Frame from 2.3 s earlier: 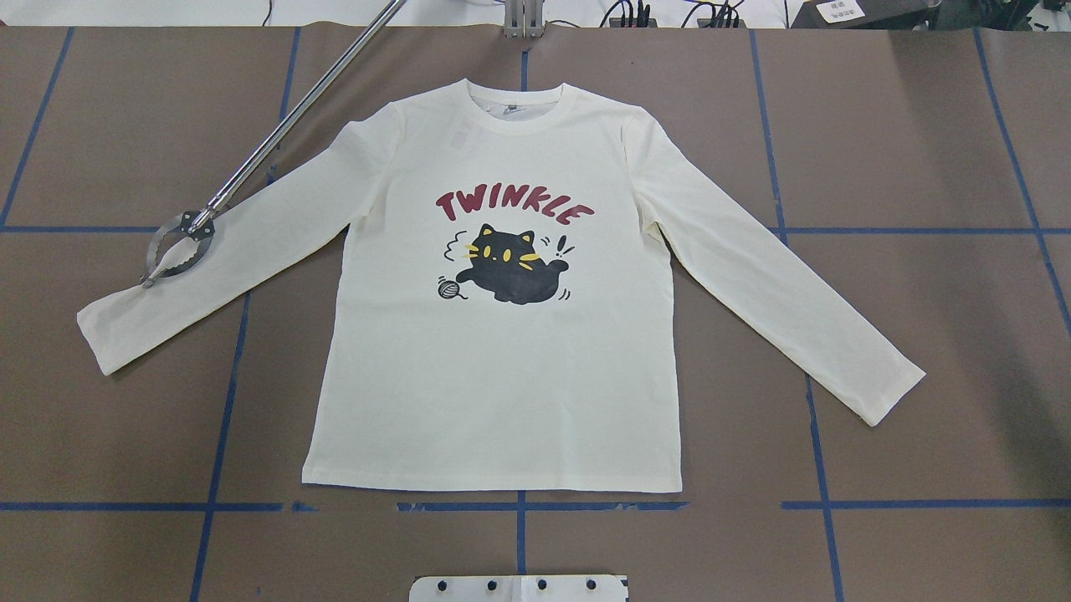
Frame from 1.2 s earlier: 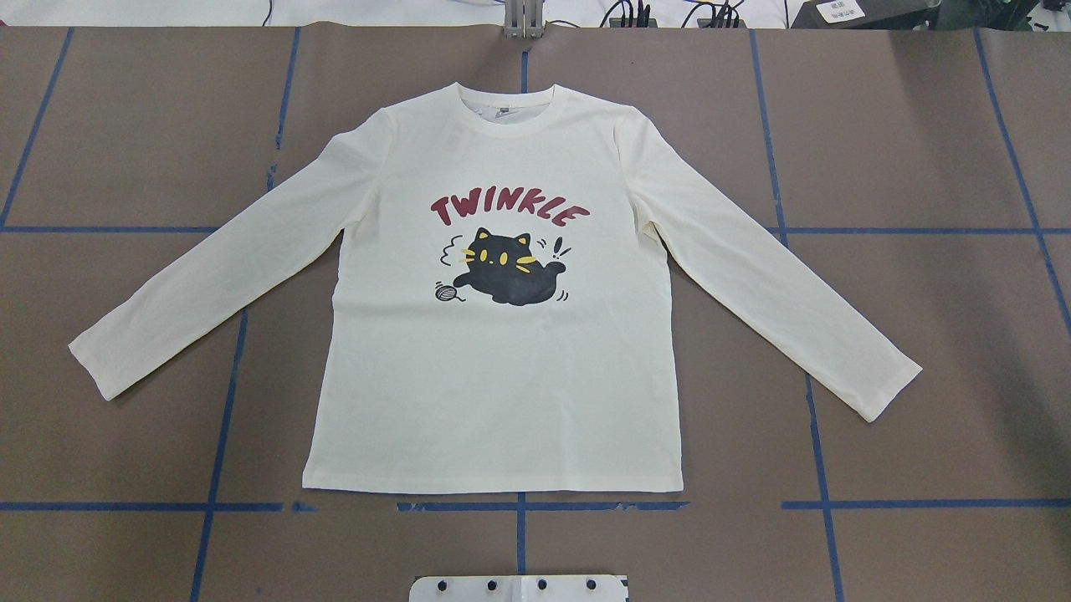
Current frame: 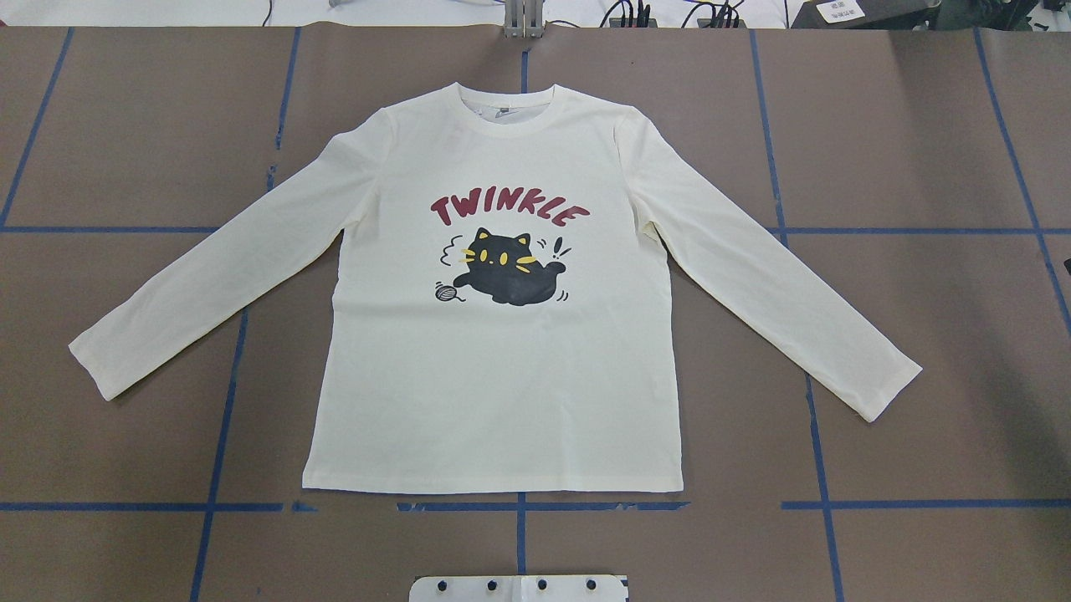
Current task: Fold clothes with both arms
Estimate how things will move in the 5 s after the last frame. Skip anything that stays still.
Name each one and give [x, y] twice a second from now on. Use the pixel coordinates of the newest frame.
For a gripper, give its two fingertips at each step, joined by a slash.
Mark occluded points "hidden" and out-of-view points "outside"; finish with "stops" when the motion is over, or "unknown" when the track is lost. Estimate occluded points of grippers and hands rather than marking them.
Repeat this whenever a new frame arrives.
white long-sleeve shirt: [499, 288] [499, 288] [499, 288] [499, 288] [499, 288] [497, 288] [490, 288] [471, 288] [466, 290] [461, 291] [457, 293]
robot's left gripper: outside outside outside outside outside outside outside outside outside outside outside/[10, 277]
robot's right gripper: [1068, 272]/outside [934, 325]/[990, 325] [898, 361]/[948, 366] [898, 368]/[941, 372] [888, 365]/[916, 367] [900, 367]/[902, 367] [816, 327]/[817, 327] [559, 235]/[561, 236] [356, 243]/[359, 243] [313, 231]/[354, 245] [440, 184]/[499, 214]

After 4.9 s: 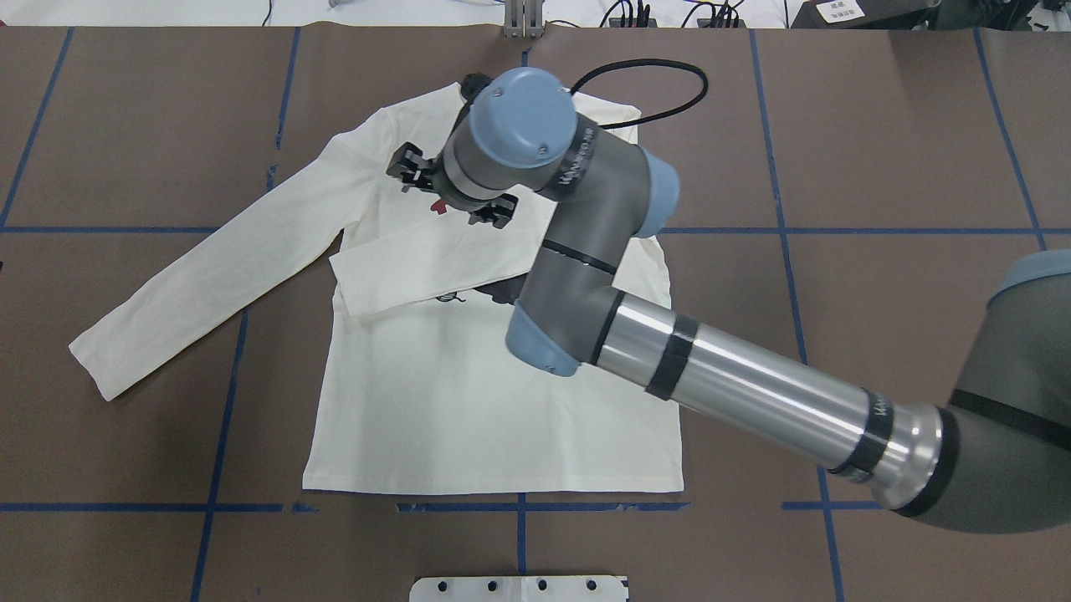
white long-sleeve shirt: [457, 293] [457, 293] [457, 293] [457, 293] [462, 292] [470, 290] [481, 290] [495, 294] stops
robot's left gripper: outside [13, 308]/[72, 303] [43, 332]/[101, 327] [58, 340]/[99, 337] [76, 347]/[96, 345] [148, 326]/[152, 325] [300, 240]/[302, 239] [524, 186]/[526, 185] [633, 231]/[645, 224] [573, 216]/[619, 183] [439, 230]/[490, 198]
robot's right gripper: [413, 188]/[473, 217] [582, 175]/[639, 207] [642, 180]/[697, 210] [643, 184]/[699, 213] [643, 185]/[699, 214] [663, 194]/[718, 223] [742, 194]/[798, 220] [811, 188]/[866, 213] [829, 191]/[883, 216] [772, 236]/[828, 260] [644, 374]/[703, 396]

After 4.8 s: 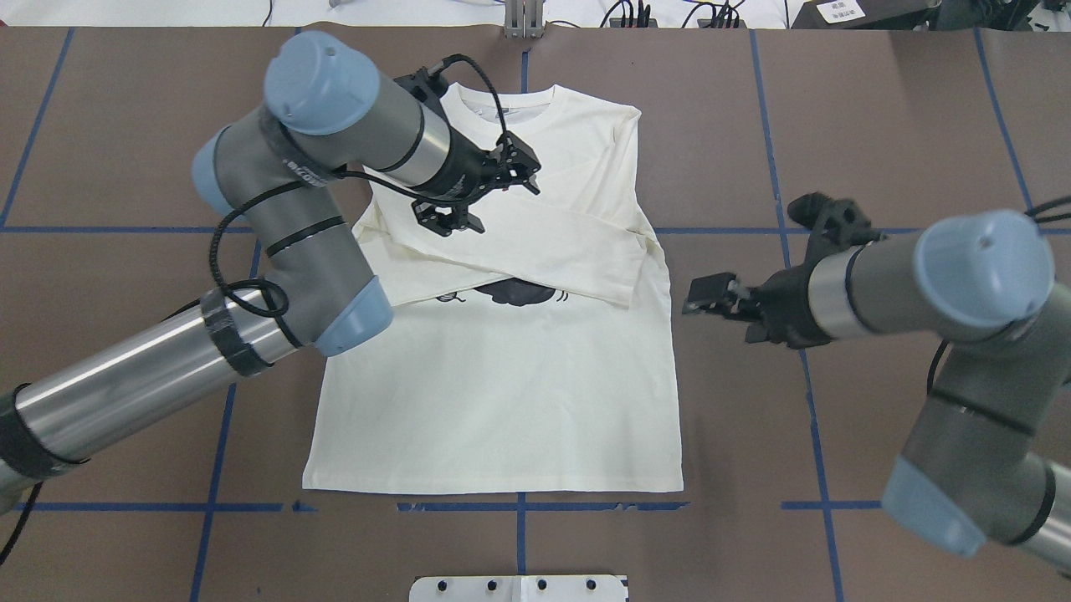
white long-sleeve shirt: [497, 296] [497, 296] [497, 296] [497, 296] [497, 296] [497, 296] [497, 296] [497, 296] [497, 296] [501, 307] [514, 341]
robot's left gripper: [485, 225]/[535, 190] [417, 232]/[469, 203] [416, 236]/[468, 207] [416, 256]/[467, 230] [388, 355]/[437, 338] [314, 464]/[357, 449] [292, 494]/[336, 478] [305, 493]/[331, 484] [321, 488]/[323, 487] [325, 496]/[326, 496] [331, 554]/[332, 554]
robot's right gripper: [687, 310]/[746, 334] [635, 441]/[693, 462] [654, 467]/[690, 482] [660, 472]/[690, 484] [674, 482]/[675, 483] [670, 482]/[671, 482] [669, 481]/[670, 482] [672, 480]/[673, 481] [678, 481]/[679, 482] [682, 482]/[683, 483] [723, 507]/[725, 507]

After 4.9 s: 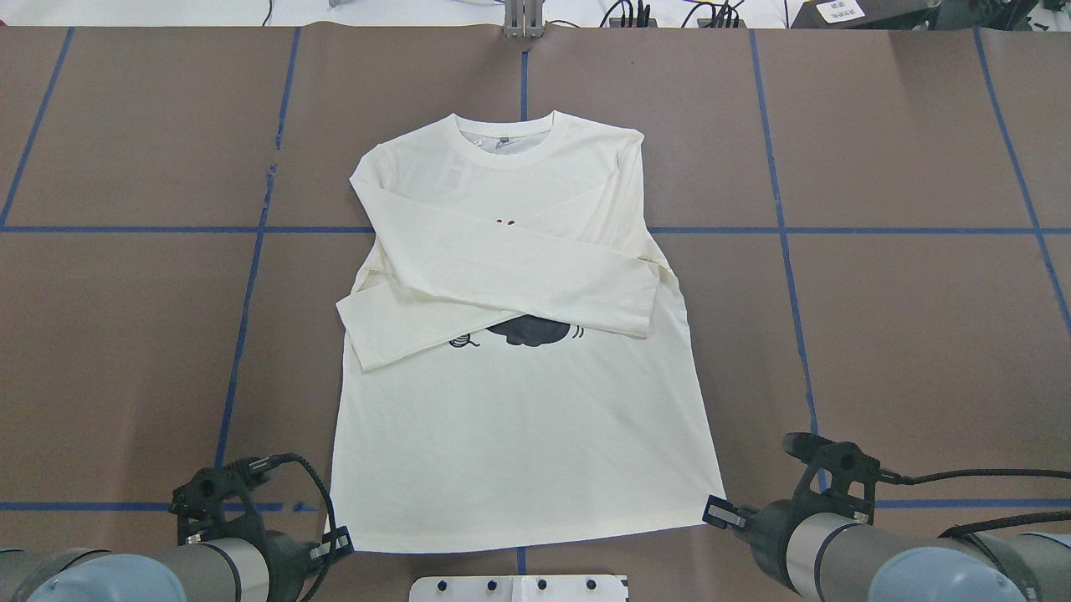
white long-sleeve shirt: [514, 344] [513, 312] [512, 260] [511, 233] [506, 229] stops
robot's left gripper: [333, 549]/[334, 549] [365, 420]/[365, 420] [348, 247]/[349, 247] [348, 172]/[349, 172] [339, 159]/[341, 158] [306, 149]/[346, 137] [297, 159]/[339, 147] [294, 161]/[337, 148] [290, 165]/[332, 153] stops
robot's right gripper: [719, 507]/[721, 507] [702, 399]/[703, 400] [681, 235]/[682, 235] [667, 170]/[667, 171] [652, 158]/[656, 159] [636, 170]/[673, 189] [652, 267]/[698, 298] [650, 286]/[692, 317] [681, 310]/[685, 313] [711, 382]/[711, 382] [673, 316]/[684, 326]

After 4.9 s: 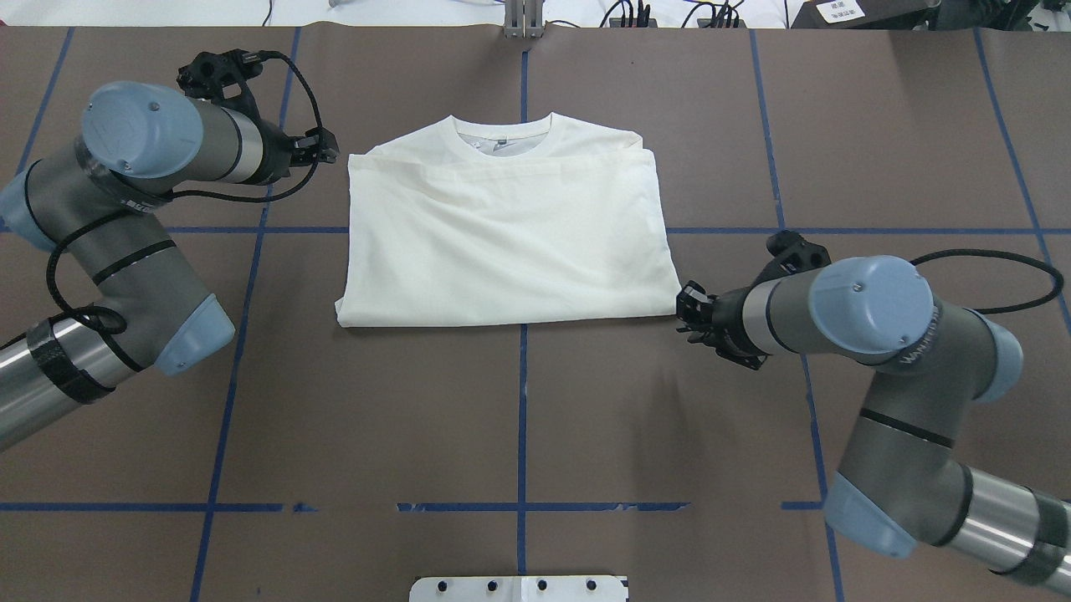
white long-sleeve shirt: [504, 227] [504, 227] [504, 227] [504, 227] [582, 318] [618, 368] [623, 380] [623, 380] [620, 379] [571, 363] [527, 317]
robot's left gripper: [290, 168]/[332, 155] [291, 170]/[332, 156] [291, 171]/[333, 156] [292, 171]/[333, 156] [305, 177]/[346, 161] [375, 251]/[415, 230] [410, 360]/[447, 334] [414, 382]/[445, 362] [422, 376]/[429, 371] [396, 312]/[398, 311] [407, 163]/[409, 162]
robot's right gripper: [684, 329]/[691, 335] [654, 287]/[688, 320] [658, 287]/[689, 316] [673, 300]/[674, 301] [713, 430]/[715, 431] [726, 552]/[745, 562] [718, 466]/[780, 505] [725, 450]/[787, 491] [726, 447]/[787, 487] [717, 441]/[777, 482] [648, 430]/[706, 470]

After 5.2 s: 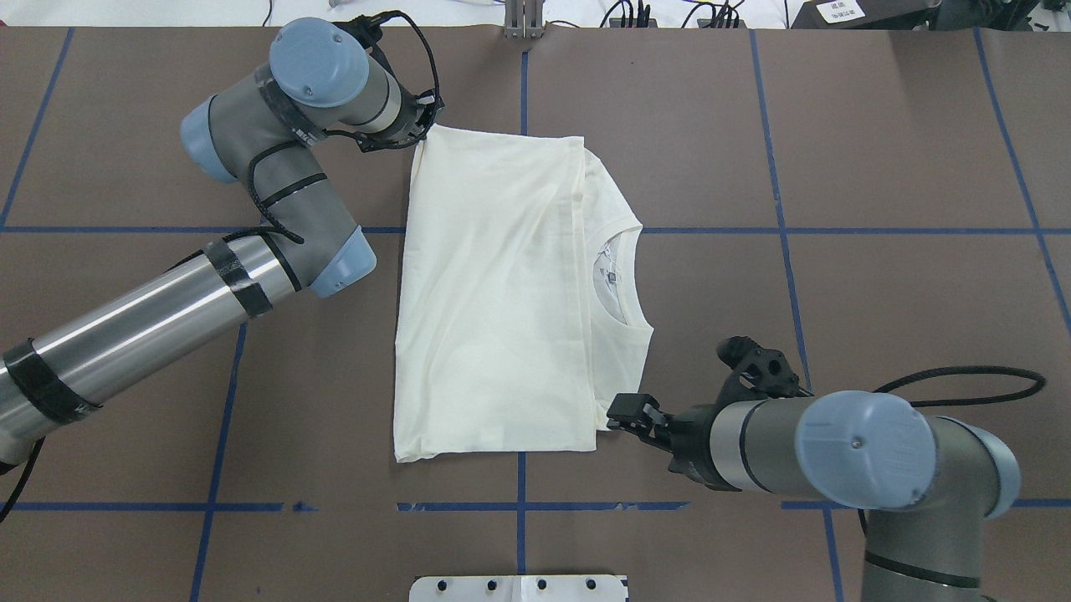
robot's left gripper: [419, 136]/[422, 135] [392, 157]/[425, 138] [377, 169]/[412, 150] [376, 170]/[411, 151] [376, 170]/[410, 151] [374, 171]/[409, 152] [375, 177]/[411, 156] [399, 258]/[433, 233] [391, 394]/[424, 366] [387, 442]/[418, 415] [393, 443]/[406, 433]
robot's right gripper: [616, 423]/[672, 462] [580, 403]/[634, 440] [572, 397]/[622, 431] [574, 404]/[621, 435] [578, 411]/[620, 438] [592, 422]/[598, 425] [587, 417]/[588, 417] [591, 420]/[592, 421] stops

